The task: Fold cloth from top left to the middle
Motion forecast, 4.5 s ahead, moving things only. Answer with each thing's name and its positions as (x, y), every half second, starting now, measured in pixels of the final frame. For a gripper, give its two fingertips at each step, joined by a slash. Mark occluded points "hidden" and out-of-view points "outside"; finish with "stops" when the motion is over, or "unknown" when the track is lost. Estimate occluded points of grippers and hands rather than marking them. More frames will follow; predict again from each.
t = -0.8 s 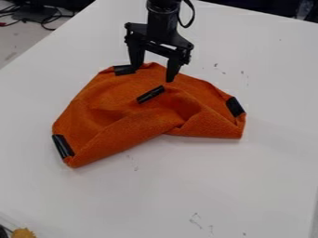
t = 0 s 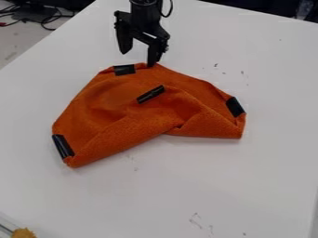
orange cloth with black tape: (141, 110) (141, 110) (141, 110) (141, 110) (141, 110) (146, 108) (150, 109) (150, 114) (151, 116) (152, 118)
black robot gripper: (124, 54)/(151, 66) (113, 57)/(138, 69) (107, 61)/(129, 71) (111, 64)/(127, 73) (115, 68)/(126, 75) (131, 67)/(138, 72) (142, 75)/(148, 79) (138, 92)/(150, 98) (134, 105)/(159, 114) (131, 115)/(165, 127)

